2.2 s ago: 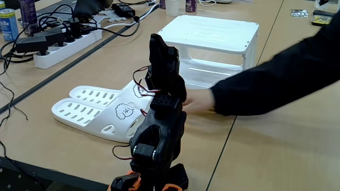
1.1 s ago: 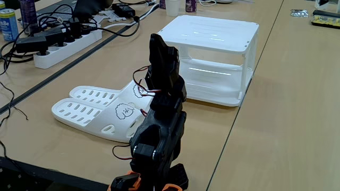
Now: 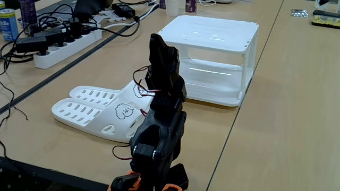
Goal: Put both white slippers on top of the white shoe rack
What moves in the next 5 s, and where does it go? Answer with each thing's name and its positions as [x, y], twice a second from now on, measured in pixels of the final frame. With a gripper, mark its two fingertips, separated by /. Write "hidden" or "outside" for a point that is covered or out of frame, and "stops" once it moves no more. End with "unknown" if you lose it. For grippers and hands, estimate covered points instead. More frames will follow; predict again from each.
white slipper with dog print: [105, 120] [105, 120] [105, 120] [105, 120] [105, 120] [105, 120] [90, 122] [72, 125] [68, 125] stops
gripper: [155, 34]/[155, 33] outside [247, 17]/[247, 18] [219, 69]/[218, 70] [158, 86]/[157, 87] [163, 103]/[163, 106] [145, 114]/[145, 117] [110, 117]/[111, 120] [105, 114]/[106, 122] [96, 116]/[99, 128] [82, 106]/[85, 119]

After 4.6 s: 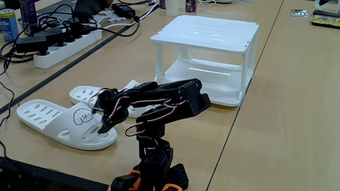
white slipper with dog print: [67, 125] [66, 124] [64, 123] [61, 121] [54, 113] [42, 80] [59, 22] [137, 5] [163, 6] [173, 10] [183, 14]
gripper: [91, 114]/[95, 127] [82, 108]/[85, 121] [82, 104]/[83, 117] [78, 112]/[81, 125] [63, 104]/[65, 115] [55, 76]/[55, 78] [64, 16]/[64, 17] outside [185, 1]/[185, 3] [185, 2]/[185, 3] [186, 3]/[184, 10]

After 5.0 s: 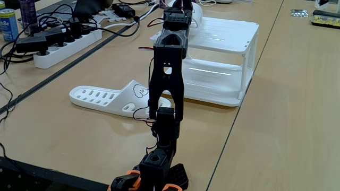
white slipper with dog print: [183, 14] [178, 20] [175, 22] stops
white slipper with dog print: [121, 100] [121, 100] [121, 100] [121, 100] [121, 100] [121, 100] [121, 100] [121, 100] [110, 100] [106, 101] [106, 103]
gripper: [186, 3]/[184, 10] [170, 2]/[168, 12] [175, 17]/[172, 27] [188, 17]/[186, 26] [184, 12]/[182, 22] [210, 54]/[207, 64] [174, 79]/[171, 89] [161, 91]/[159, 100] [129, 91]/[129, 101] [110, 91]/[110, 102] [127, 97]/[127, 107]

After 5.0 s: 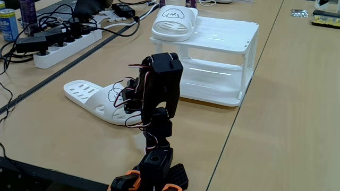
white slipper with dog print: [106, 103] [105, 102] [101, 101] [98, 99] [90, 83] [79, 45] [73, 13] hidden [225, 5] [223, 11] [220, 19]
gripper: [127, 97]/[127, 107] [129, 94]/[128, 104] [116, 91]/[116, 101] [107, 92]/[107, 102] [104, 81]/[104, 83] [92, 43]/[92, 44] outside outside outside [223, 0]/[223, 1] [222, 12]/[220, 17]

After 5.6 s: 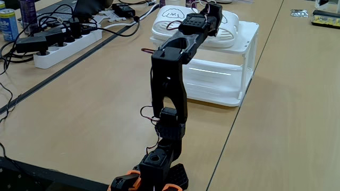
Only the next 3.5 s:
gripper: [220, 15]/[217, 26] [219, 17]/[219, 19] [220, 40]/[219, 41] [217, 37]/[217, 38] [198, 37]/[197, 38] outside [158, 28]/[158, 27] [155, 35]/[155, 34]

